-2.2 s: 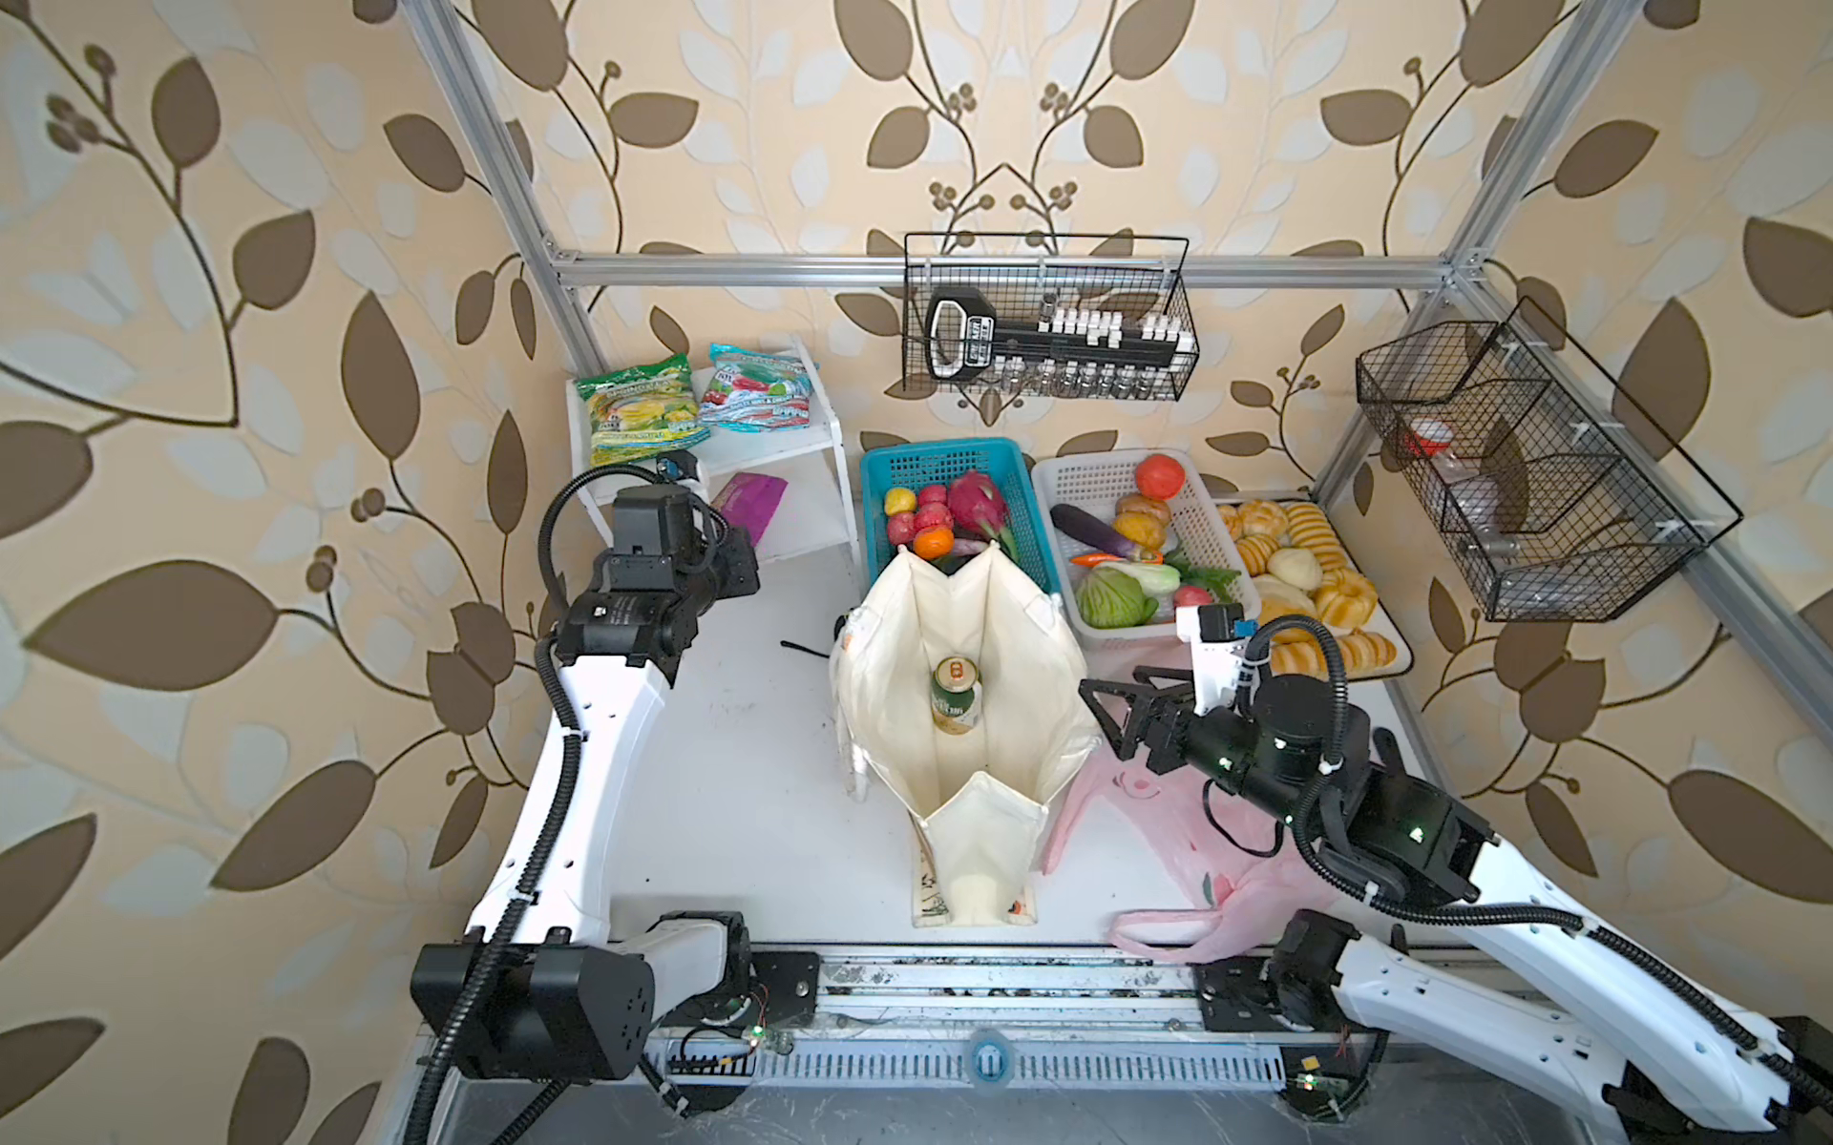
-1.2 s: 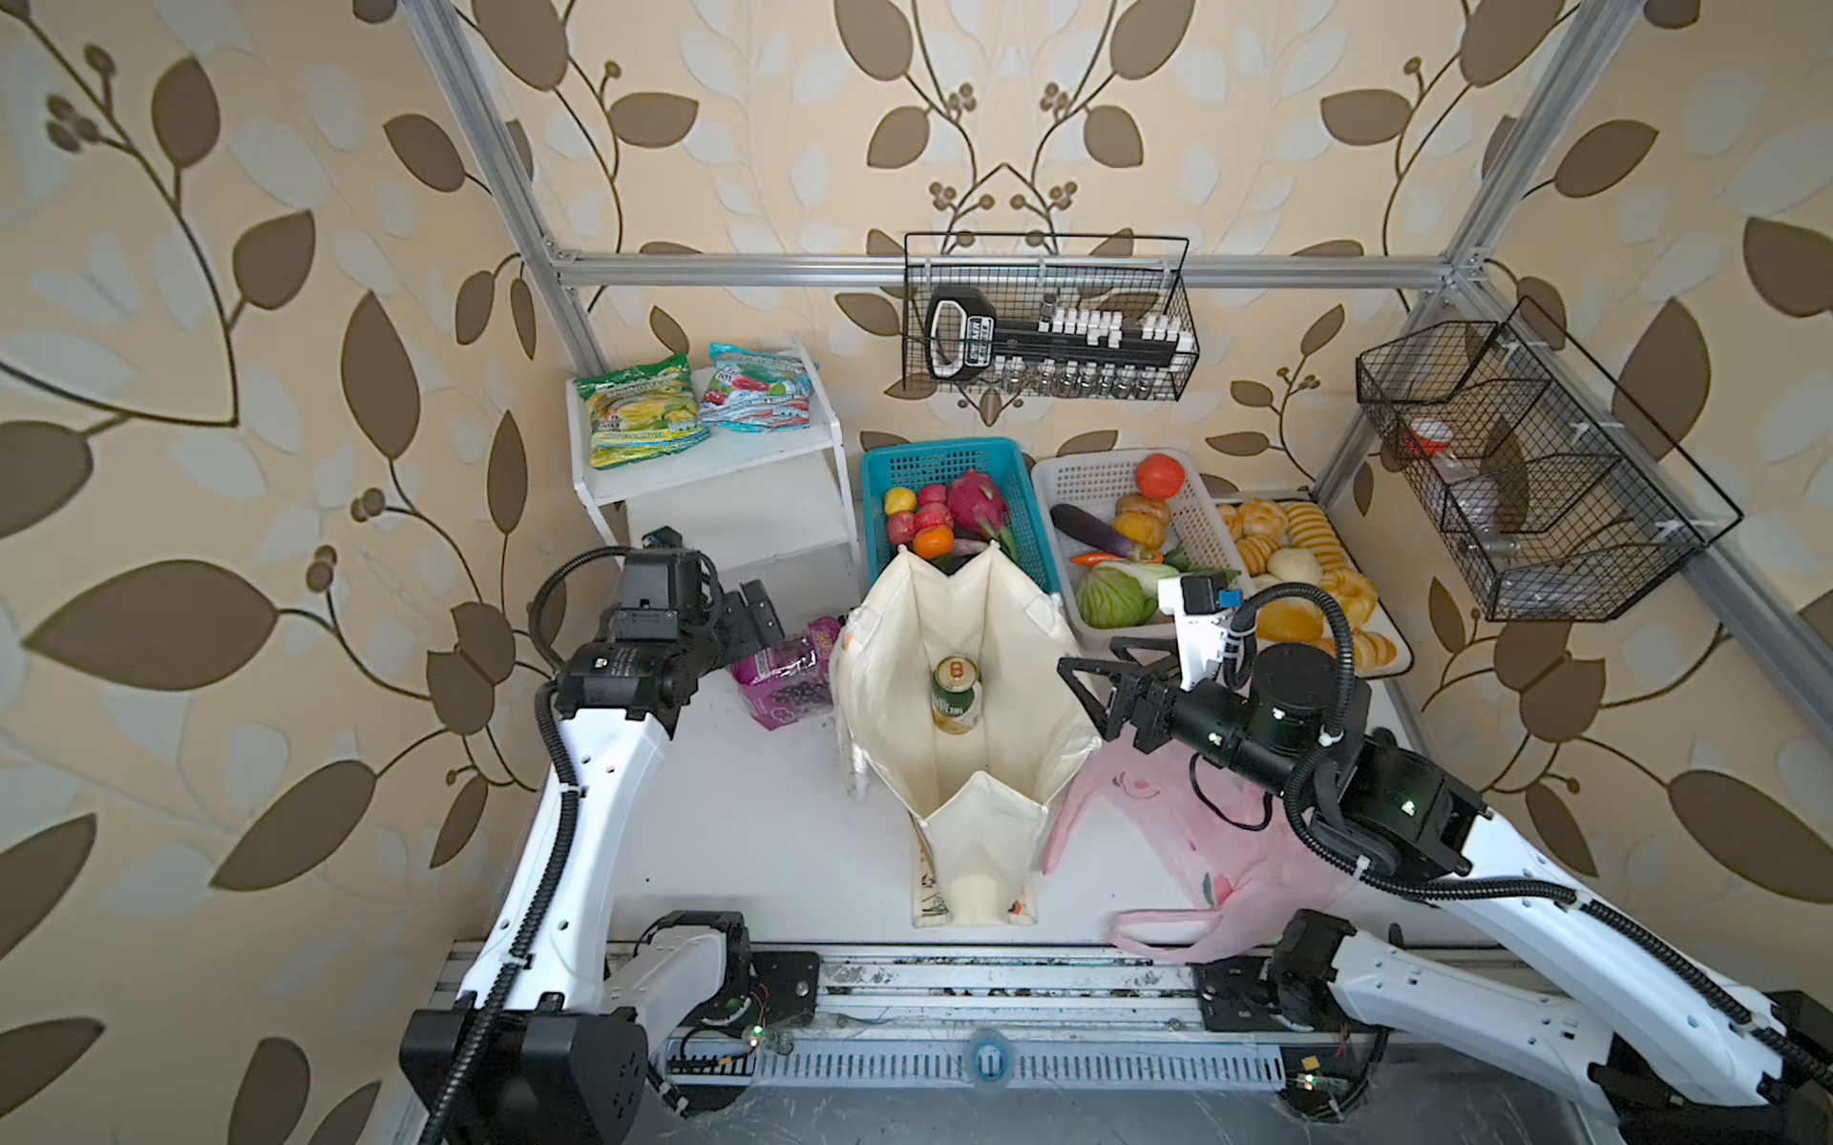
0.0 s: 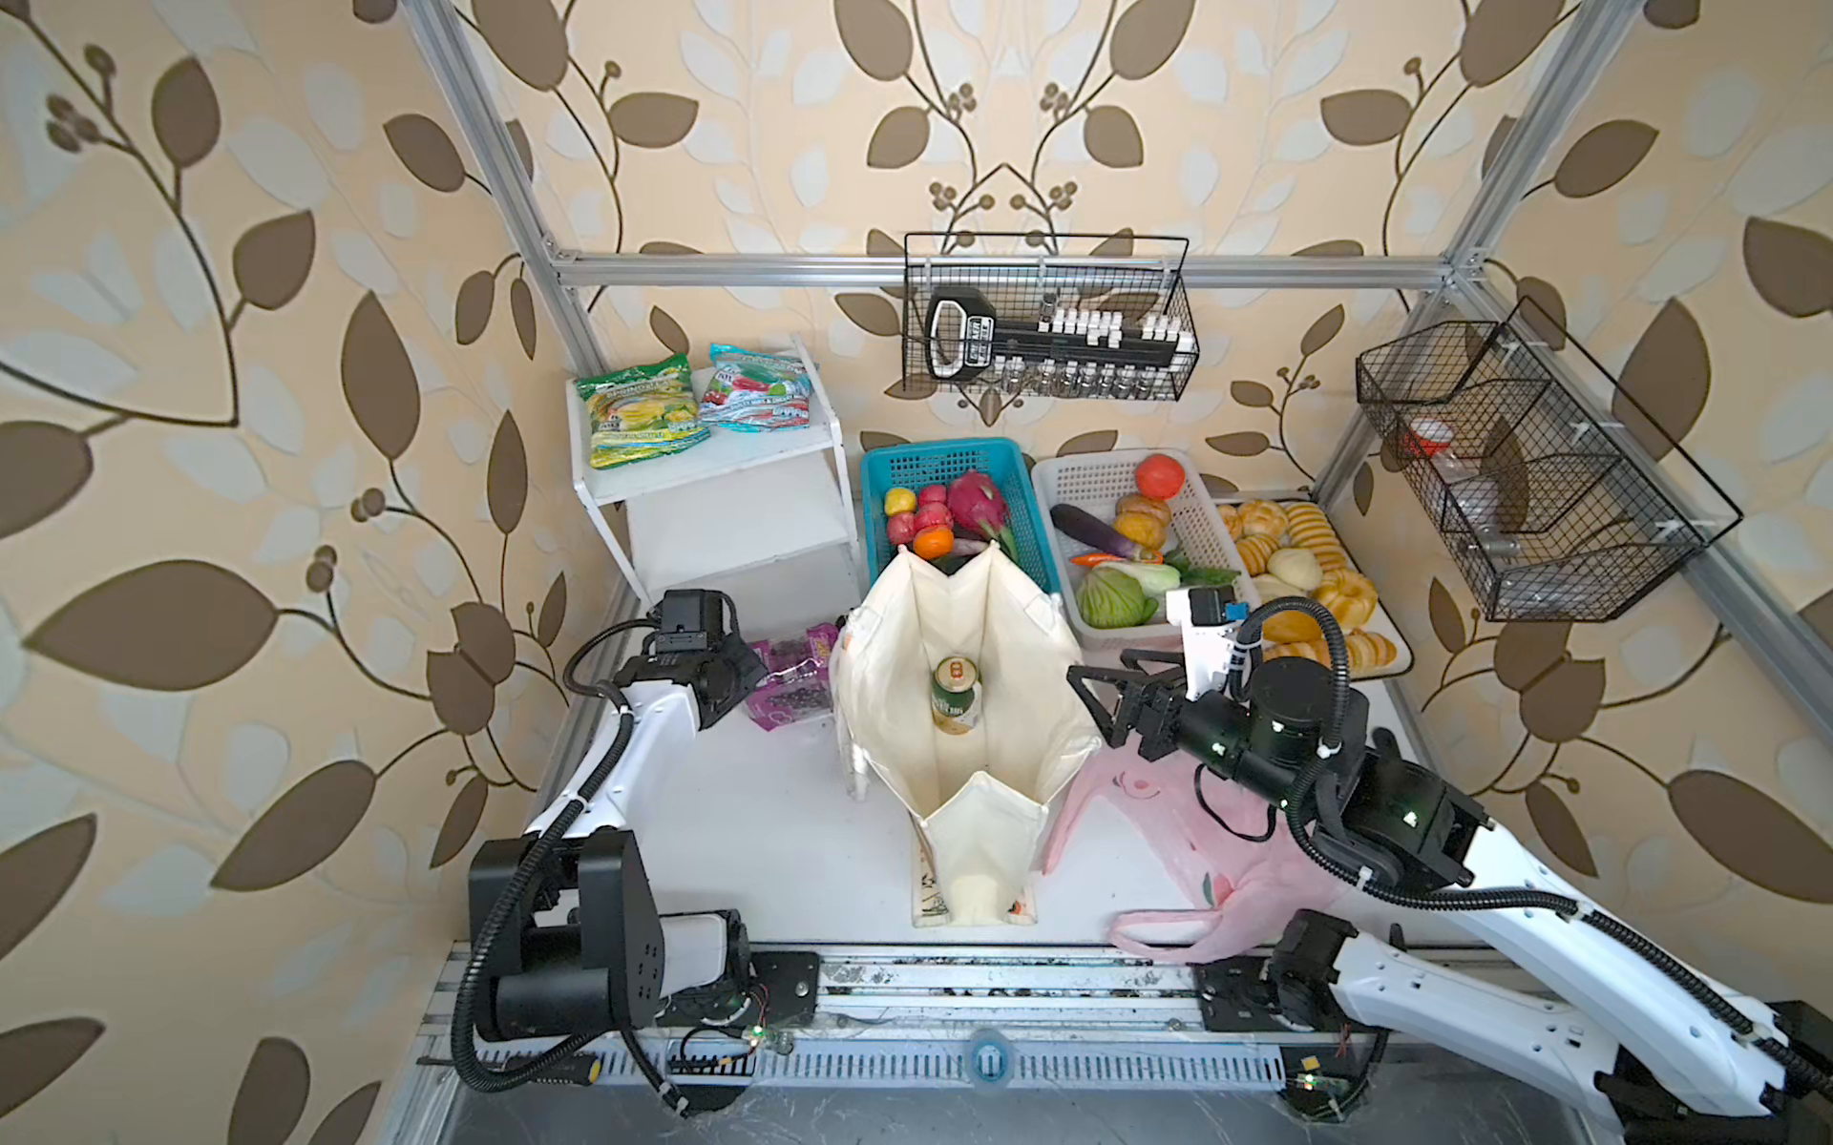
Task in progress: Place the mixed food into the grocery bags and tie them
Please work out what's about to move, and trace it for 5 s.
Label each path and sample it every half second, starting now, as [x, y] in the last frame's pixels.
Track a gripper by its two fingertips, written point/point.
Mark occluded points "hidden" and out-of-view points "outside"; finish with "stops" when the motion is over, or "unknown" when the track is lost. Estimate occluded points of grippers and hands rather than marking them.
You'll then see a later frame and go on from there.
purple snack packet: [793, 673] [770, 594] [832, 575] [932, 671] [955, 738] [963, 769] stops
robot's left gripper: [735, 681]/[736, 680] [703, 596]/[704, 596] [766, 506]/[768, 505] [933, 627]/[934, 627] [948, 688]/[948, 689] [976, 755]/[978, 759] [962, 702]/[991, 760] [780, 561]/[867, 585] [679, 420]/[778, 412] [678, 415]/[743, 387] [698, 397]/[742, 369]
robot's right gripper: [1072, 671]/[1122, 657] [1077, 669]/[1127, 655] [1093, 665]/[1154, 660] [1050, 690]/[1105, 685] [1061, 692]/[1066, 691] [1061, 690]/[1063, 690] [1059, 691]/[1064, 690] [1050, 696]/[1066, 693] stops

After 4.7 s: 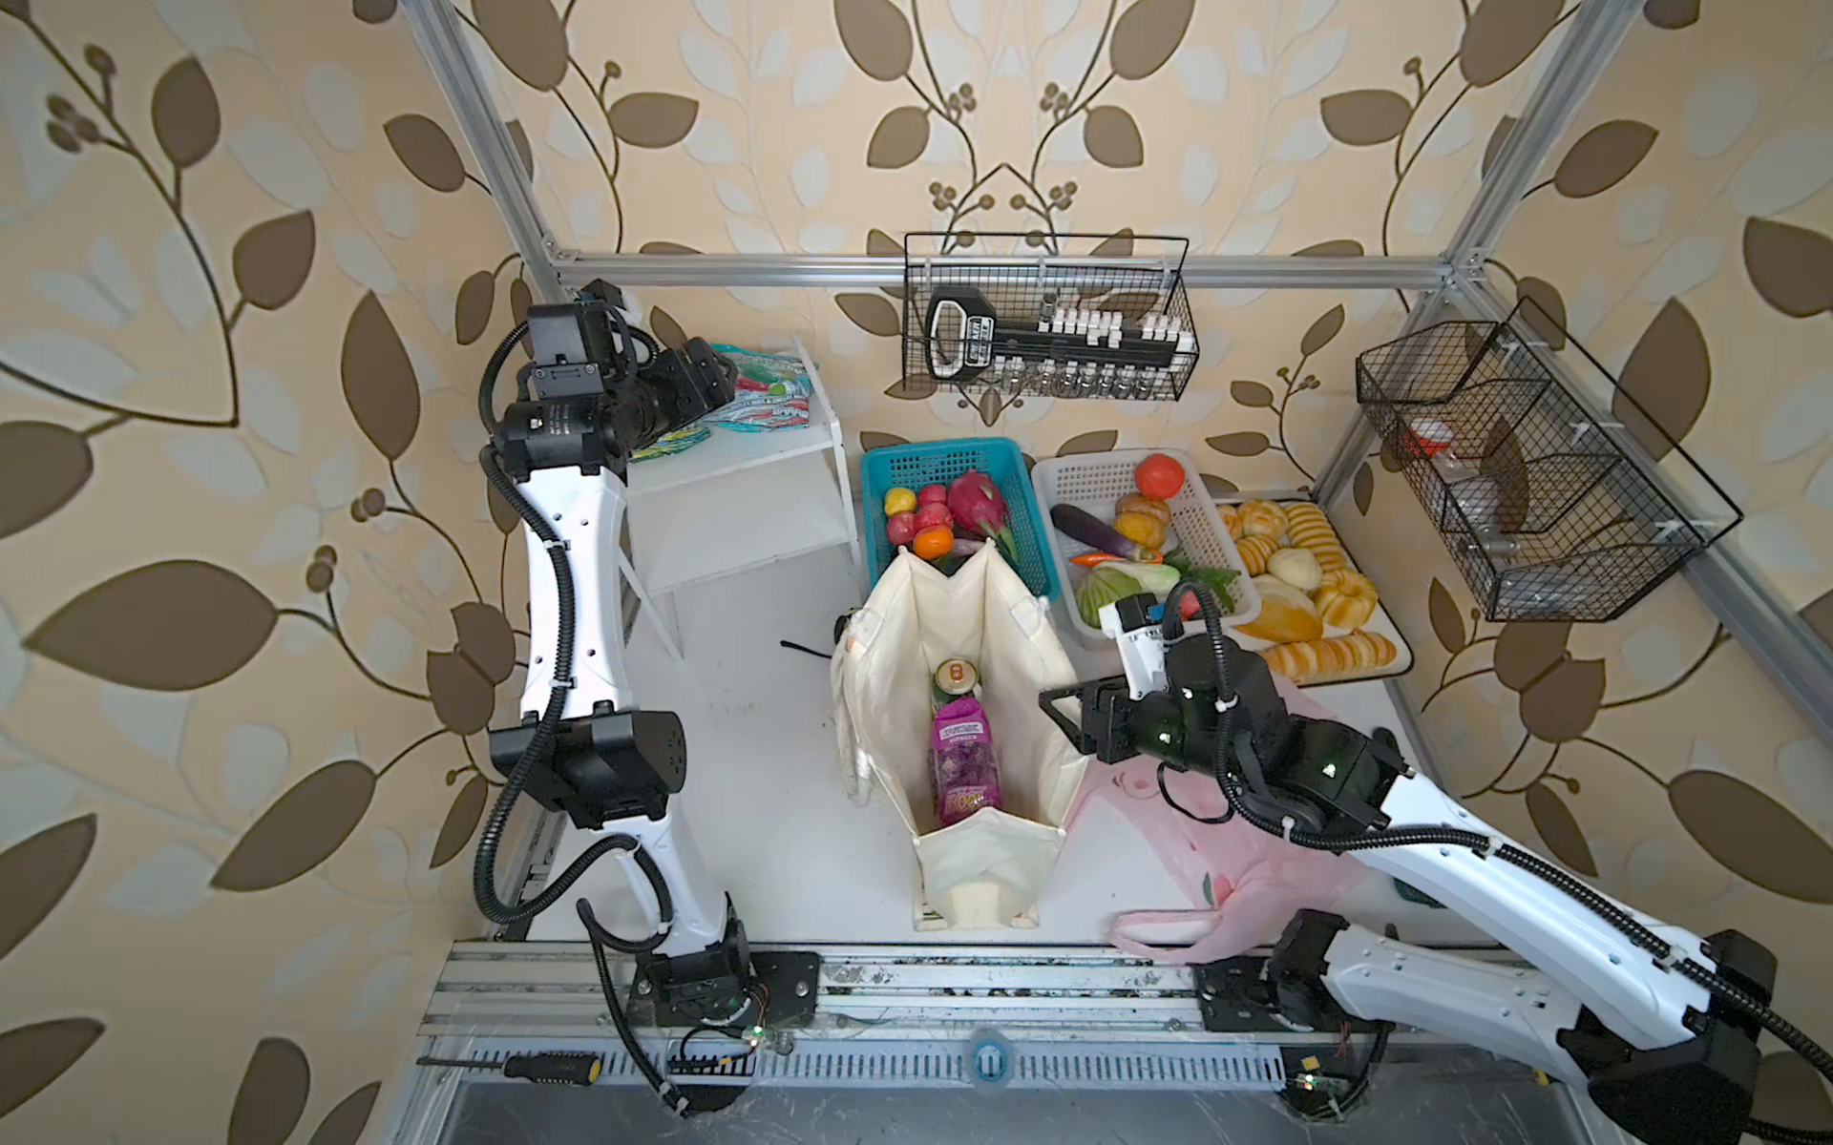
teal candy packet: [756, 386] [756, 386] [758, 383] [827, 454] [916, 546] [955, 687] [972, 759] [969, 770] [968, 768] [944, 763] [893, 755]
cream tote bag: [965, 727] [965, 727] [965, 727] [965, 727] [965, 727] [965, 727] [965, 727] [965, 727] [969, 727] [946, 729] [894, 734]
green drink can: [954, 693] [954, 693] [954, 693] [954, 693] [954, 693] hidden hidden [954, 693] [954, 693] [937, 694] [900, 697]
robot's left gripper: [675, 399]/[730, 368] [710, 400]/[744, 376] [731, 372]/[732, 371] [712, 313]/[713, 313] [878, 490]/[878, 490] [952, 664]/[953, 665] [978, 751]/[979, 752] [947, 714]/[988, 752] [783, 658]/[871, 669] [870, 695]/[872, 695] [794, 673]/[796, 673]
robot's right gripper: [1043, 698]/[1077, 691] [1041, 699]/[1076, 692] [1040, 698]/[1076, 692] [1049, 693]/[1085, 688] [1046, 690]/[1083, 685] [1044, 690]/[1082, 685] [1040, 692]/[1078, 688] [1040, 696]/[1078, 692] [1055, 695]/[1067, 693] [1050, 689]/[1051, 689] [997, 697]/[999, 697]

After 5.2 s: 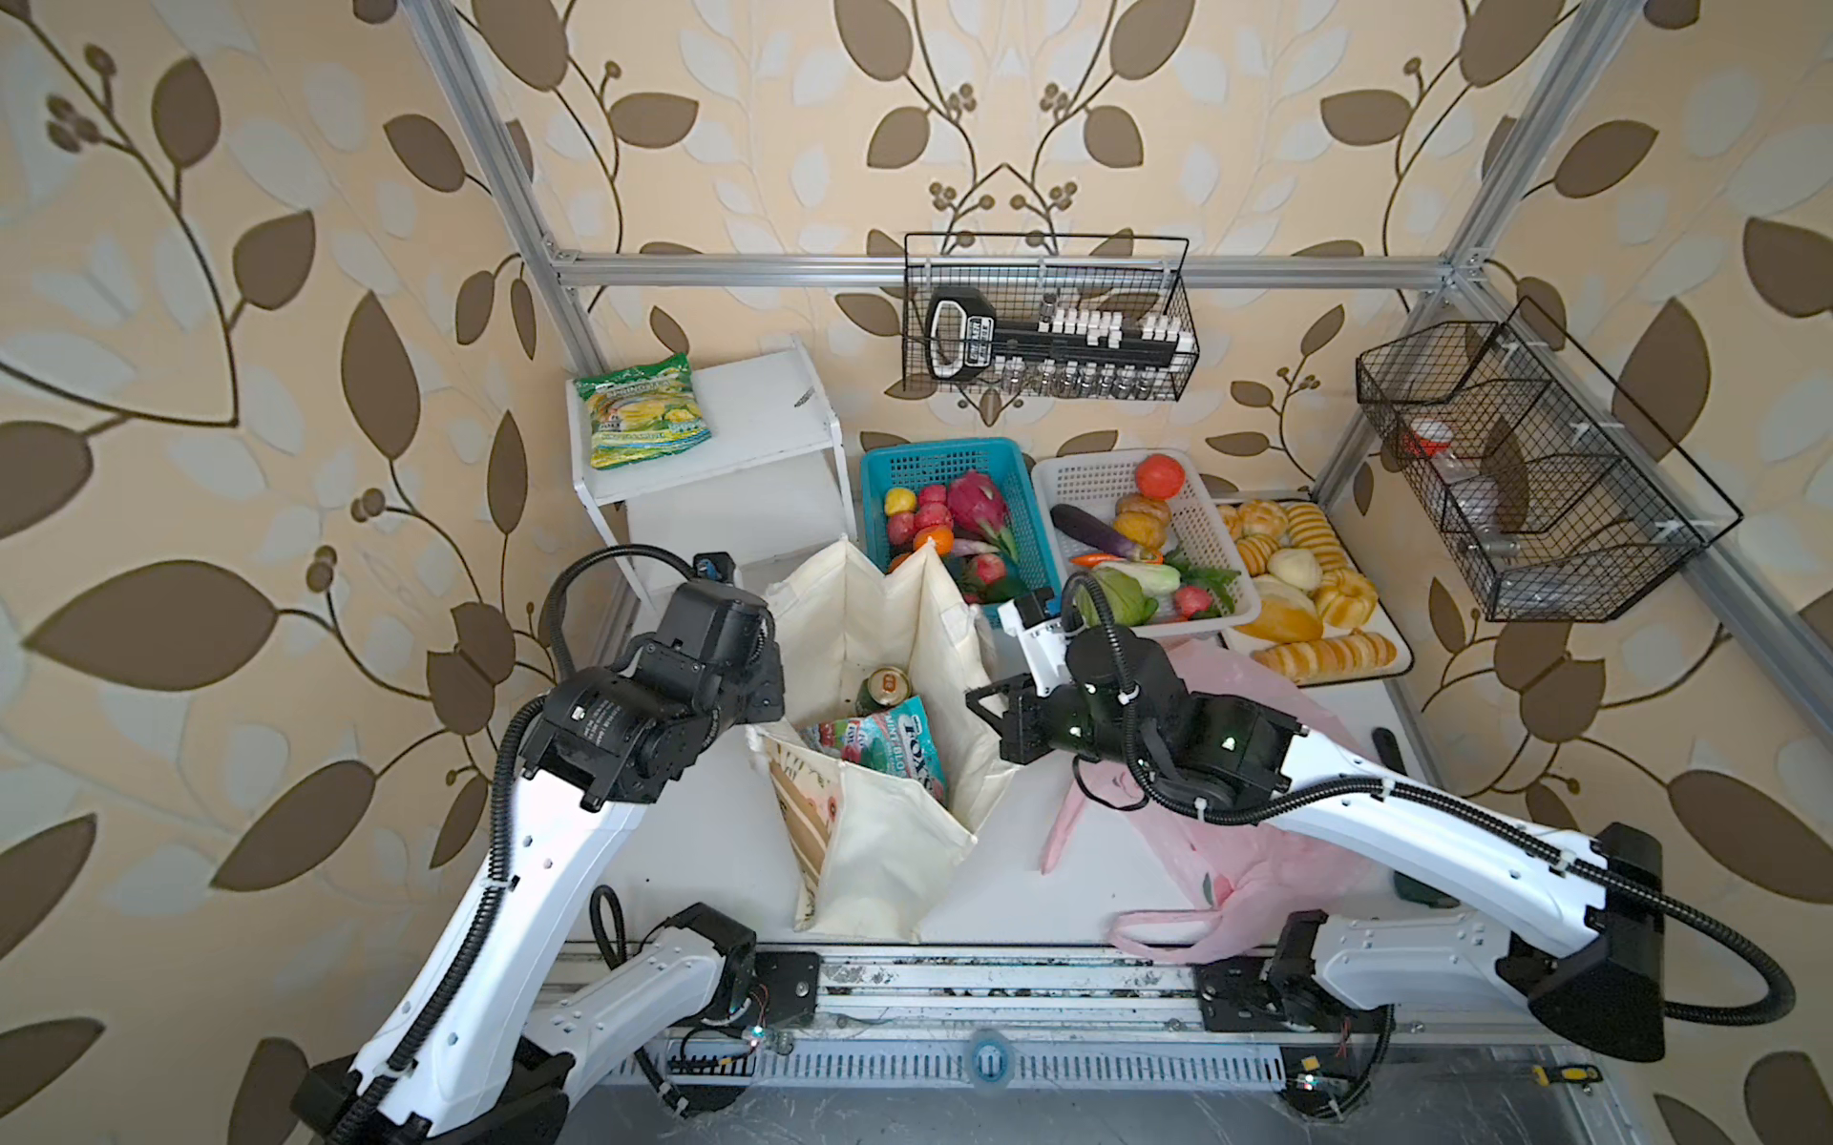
teal candy packet: [876, 753] [772, 753] [692, 751] [647, 748] [618, 745] [602, 744] stops
cream tote bag: [876, 736] [752, 730] [659, 723] [605, 717] [584, 724] [573, 731] stops
green drink can: [888, 698] [788, 696] [705, 696] [665, 691] [648, 690] stops
robot's left gripper: [743, 667]/[745, 667] [605, 652]/[607, 651] [491, 672]/[493, 671] [462, 638]/[464, 637] [410, 631]/[470, 593] [453, 534]/[530, 478] [899, 522]/[954, 525] [999, 725]/[1060, 743] [1027, 801]/[1069, 817] [1045, 808]/[1046, 809] [1036, 806]/[1076, 825]
robot's right gripper: [969, 698]/[971, 697] [851, 701]/[853, 700] [730, 696]/[732, 695] [690, 703]/[692, 703] [656, 693]/[677, 684] [725, 639]/[759, 622] [1095, 615]/[1129, 617] [1200, 744]/[1234, 763] [1173, 758]/[1214, 775] [1156, 777]/[1207, 784] [1158, 765]/[1210, 775]

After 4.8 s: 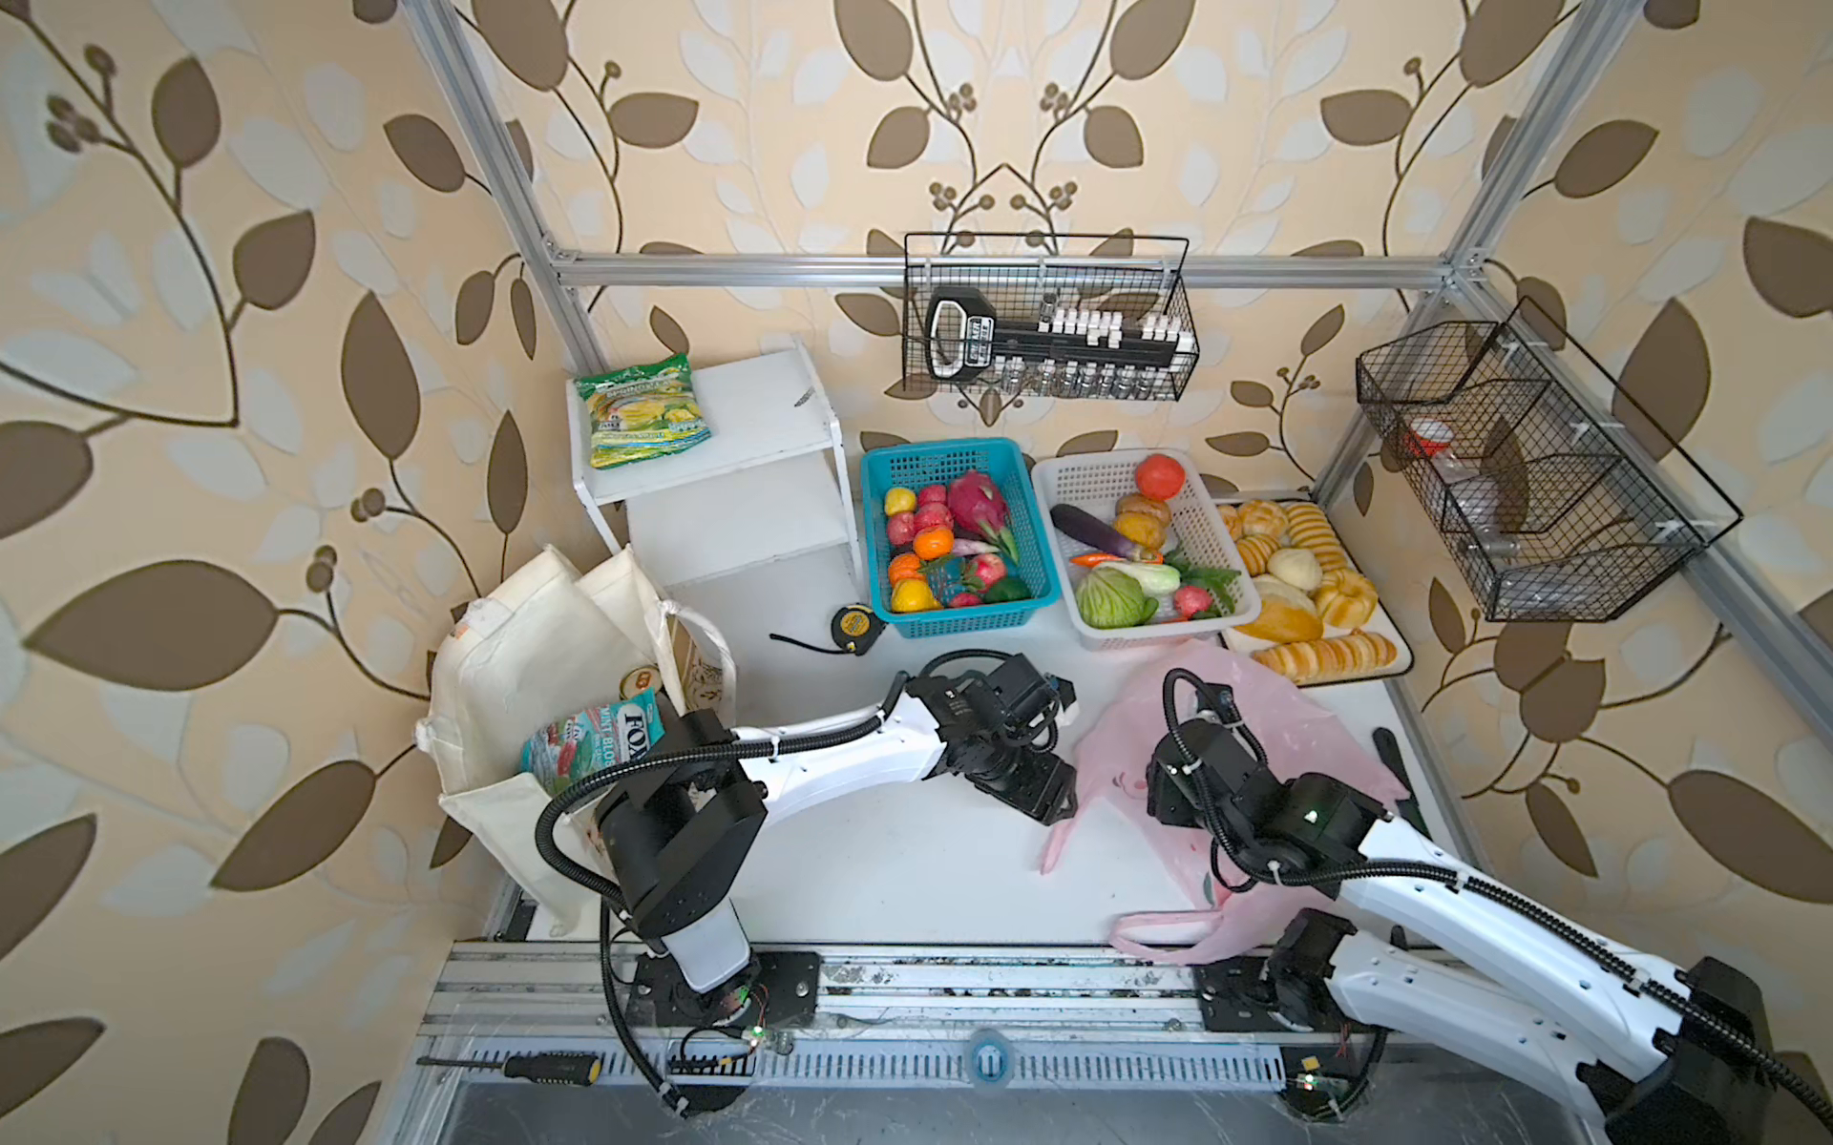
pink plastic bag: [1226, 801] [1223, 799] [1181, 790] [1126, 777] [1116, 780] [1109, 777] [1102, 770] [1099, 750] [1117, 741] [1142, 735] [1157, 742]
robot's left gripper: [1032, 791]/[1073, 812] [1044, 826]/[1056, 832] [1016, 768]/[1017, 768] [1005, 740]/[1007, 741] [1009, 725]/[1011, 725] [1012, 714]/[1014, 714] [969, 686]/[1014, 700] [911, 673]/[980, 692] [963, 720]/[997, 723] [1033, 771]/[1034, 774] [1059, 900]/[1057, 918]
robot's right gripper: [1151, 771]/[1203, 777] [1158, 767]/[1210, 777] [1111, 784]/[1159, 777] [1064, 794]/[1113, 771] [1082, 771]/[1112, 764] [1049, 783]/[1083, 771] [1083, 765]/[1085, 764] [1109, 716]/[1111, 717] [1088, 705]/[1090, 706] [1149, 671]/[1151, 671] [1180, 679]/[1181, 679]

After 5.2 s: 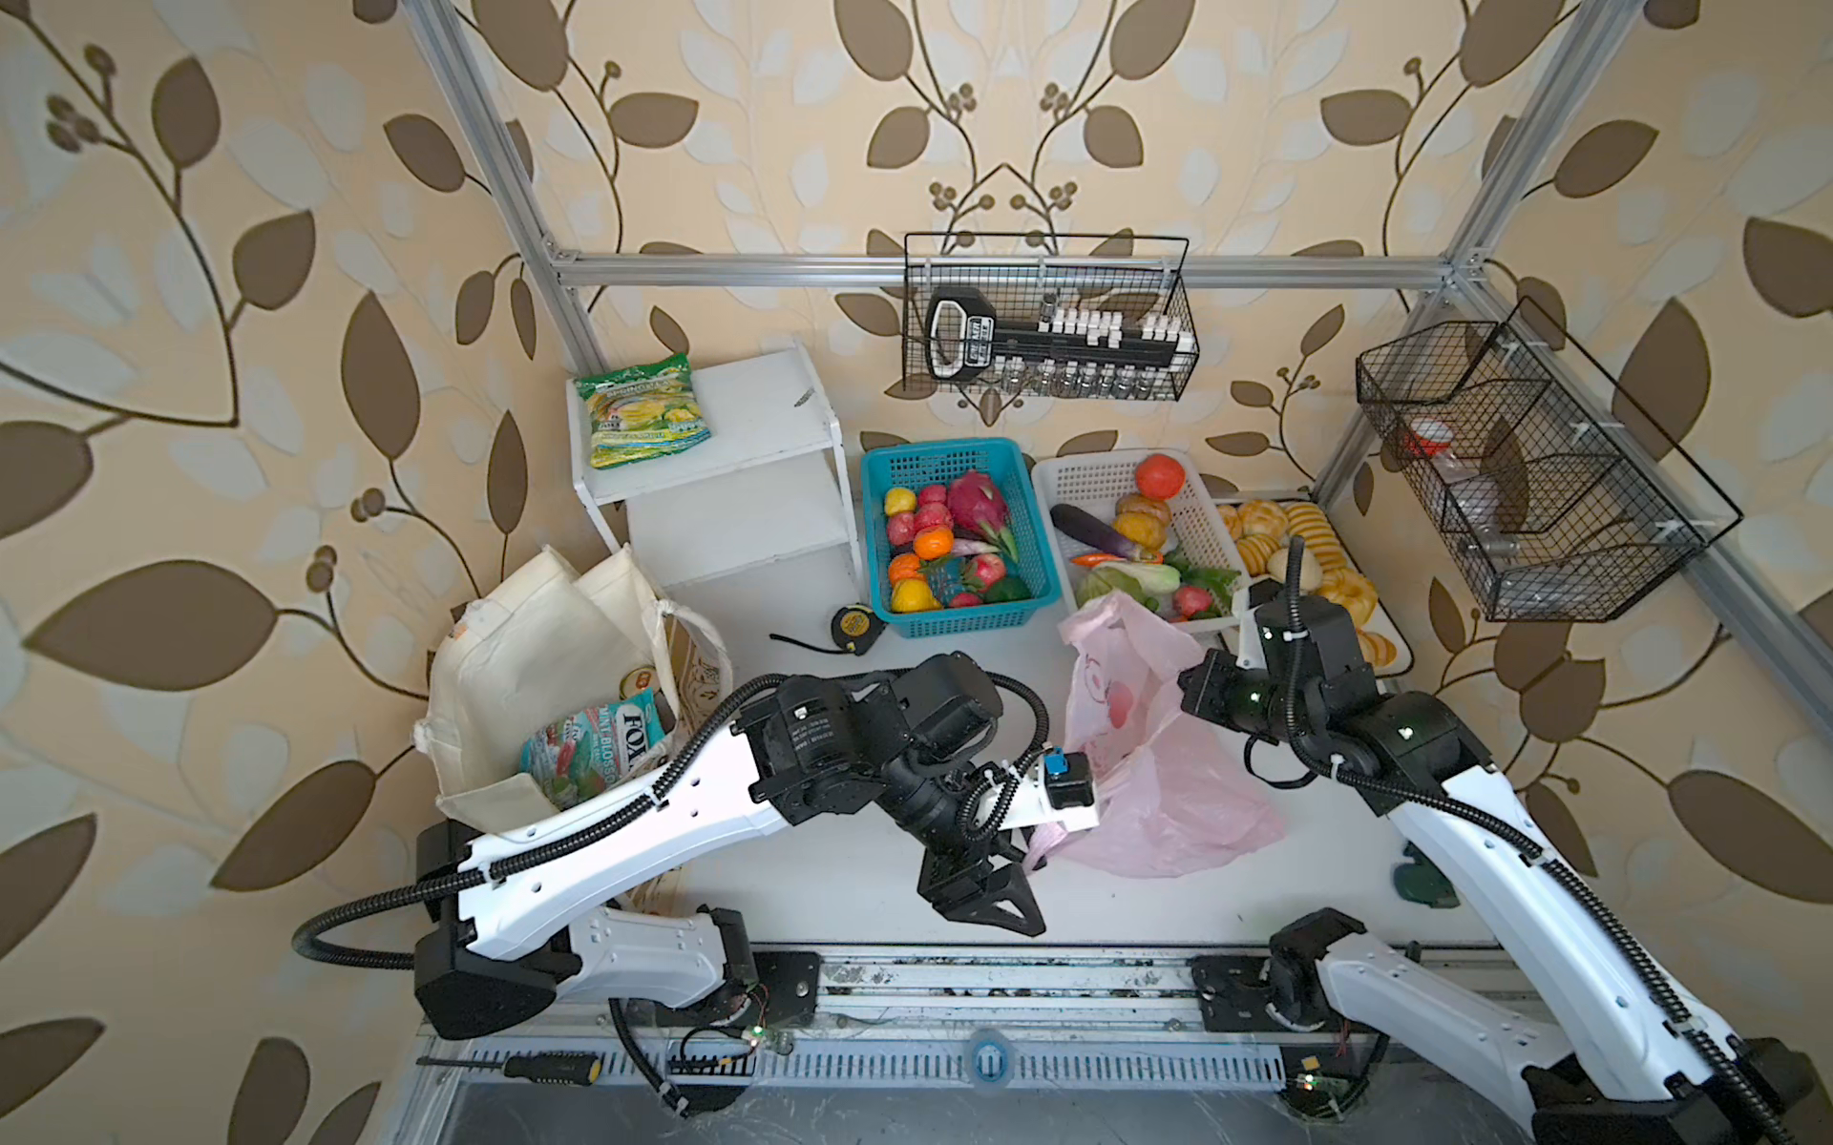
robot's left gripper: [1042, 868]/[1039, 930] [981, 693]/[1017, 797] [923, 587]/[990, 602] [920, 558]/[989, 572] [919, 553]/[988, 570] [924, 556]/[989, 573] [933, 559]/[994, 578] [929, 572]/[984, 592] [906, 575]/[964, 599] [900, 591]/[952, 611] [906, 614]/[940, 629]
robot's right gripper: [1181, 679]/[1182, 679] [1177, 698]/[1179, 698] [1196, 691]/[1198, 692] [1209, 694]/[1211, 694] [1212, 685]/[1213, 686] [1220, 678]/[1221, 679] [1219, 680]/[1220, 681] [1222, 682]/[1222, 682] stops

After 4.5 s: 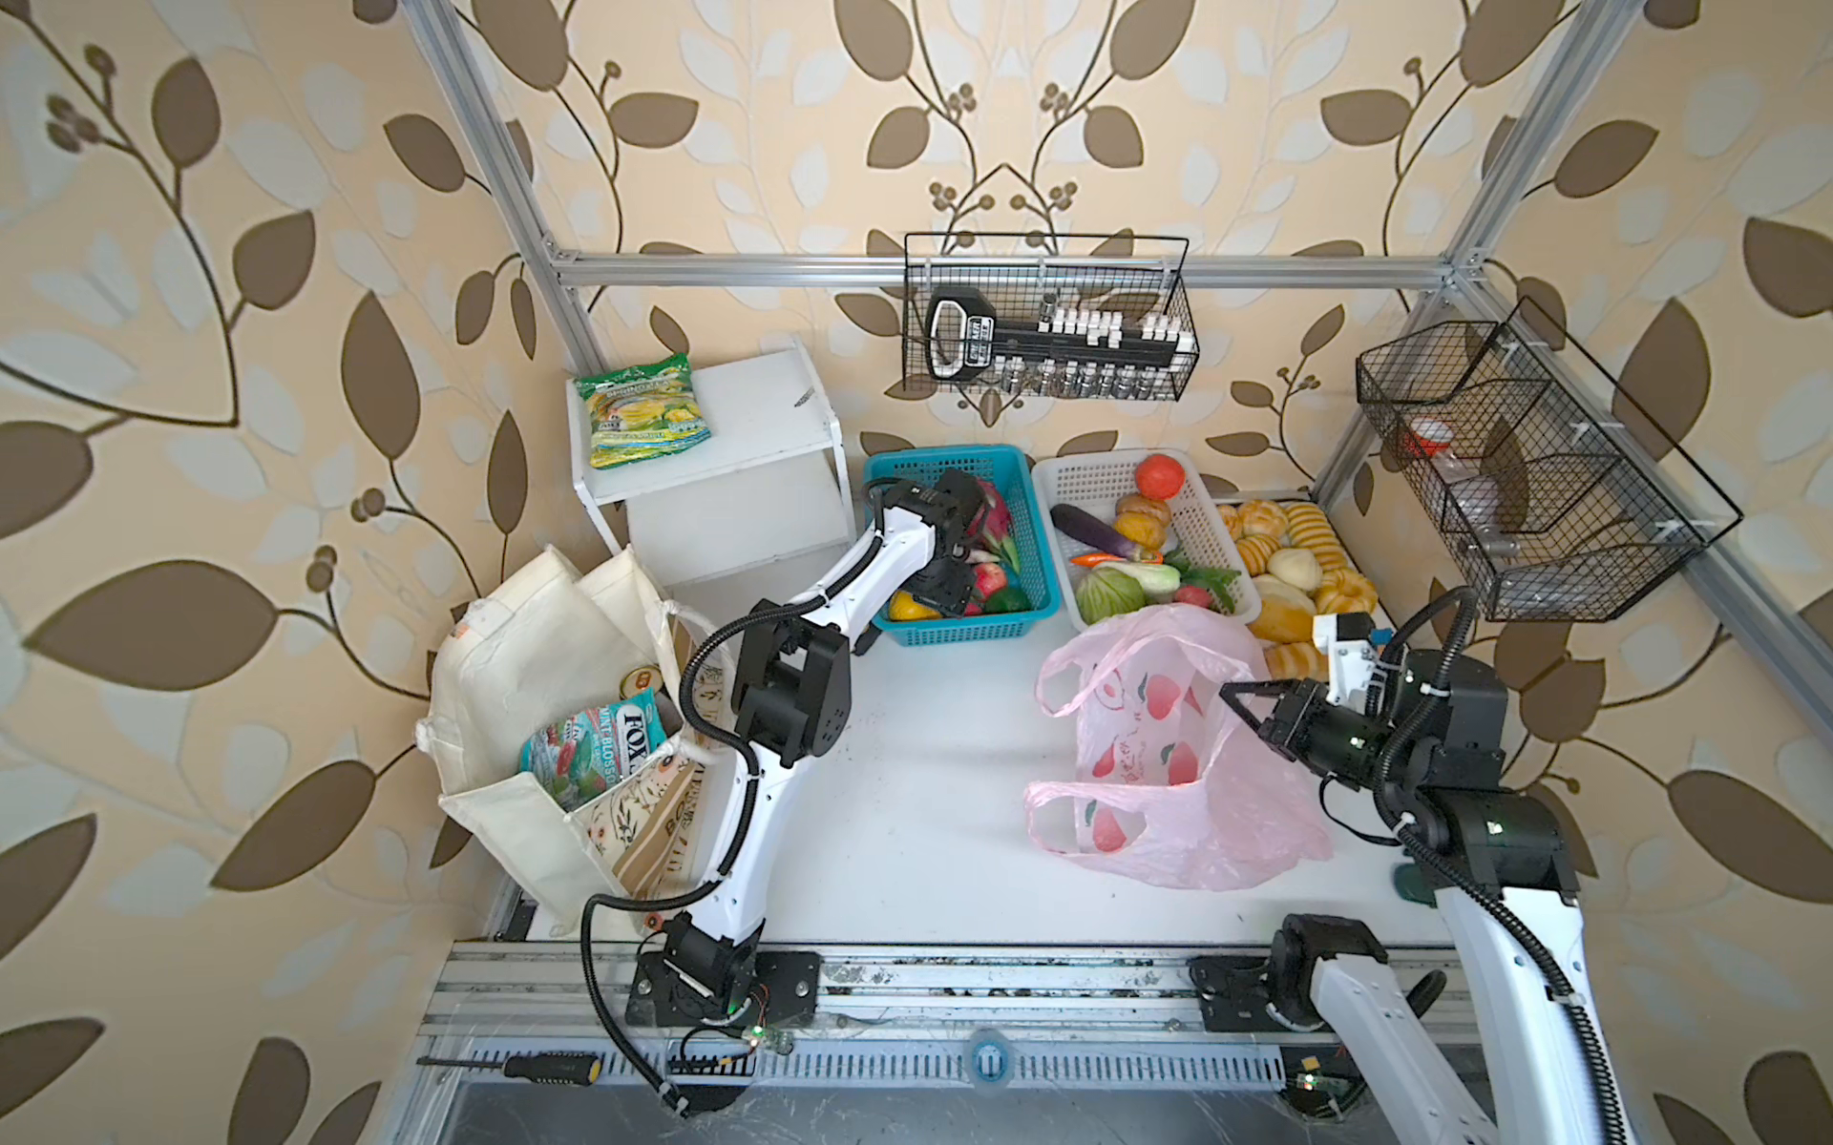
yellow mango: hidden hidden hidden hidden hidden [994, 618] [1086, 656] hidden hidden [1155, 779] [1158, 784]
robot's left gripper: [900, 591]/[952, 611] [906, 614]/[940, 629] [902, 610]/[945, 630] [897, 624]/[938, 644] [908, 623]/[936, 636] [938, 562]/[969, 572] [1102, 695]/[1123, 724] [1080, 661]/[1116, 698] [1075, 650]/[1123, 701] [937, 634]/[998, 653] [956, 761]/[1004, 767]
robot's right gripper: [1224, 689]/[1225, 690] [1225, 695]/[1226, 696] [1226, 697]/[1228, 698] [1227, 699]/[1227, 700] [1228, 699]/[1229, 700] [1218, 693]/[1219, 694] [1210, 677]/[1210, 678] [1199, 666]/[1199, 667] [1194, 670]/[1194, 671] [1188, 706]/[1188, 707] [1198, 715]/[1199, 716]

